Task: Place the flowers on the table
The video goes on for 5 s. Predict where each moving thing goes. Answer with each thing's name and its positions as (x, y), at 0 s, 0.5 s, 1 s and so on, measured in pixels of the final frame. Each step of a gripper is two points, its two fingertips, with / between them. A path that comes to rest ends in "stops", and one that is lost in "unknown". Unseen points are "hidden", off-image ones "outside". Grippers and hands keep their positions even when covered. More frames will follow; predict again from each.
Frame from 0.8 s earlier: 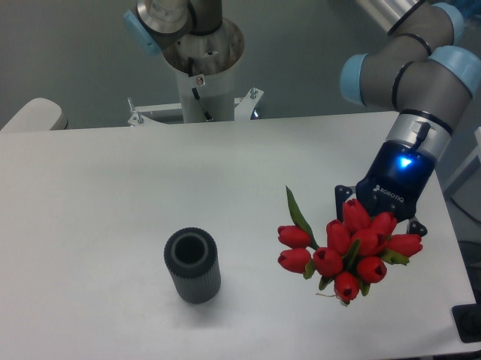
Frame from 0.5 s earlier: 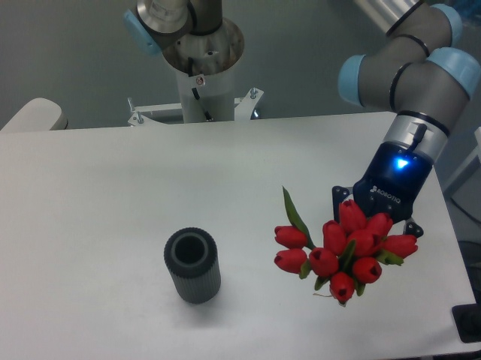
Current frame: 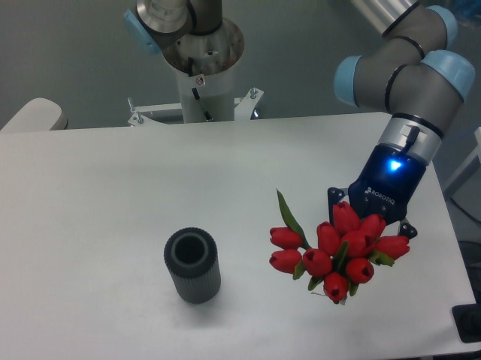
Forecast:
red tulip bouquet: (340, 250) (332, 264) (330, 273) (329, 270) (322, 257) (315, 238) (310, 228) (308, 231) stops
gripper: (348, 271)/(332, 262) (349, 274)/(333, 266) (355, 275)/(341, 268) (358, 266)/(346, 260) (349, 254)/(338, 248) (337, 231)/(327, 225) (320, 217)/(311, 211) (339, 226)/(307, 205) (355, 258)/(317, 237) (351, 289)/(306, 268) (392, 285)/(339, 265)

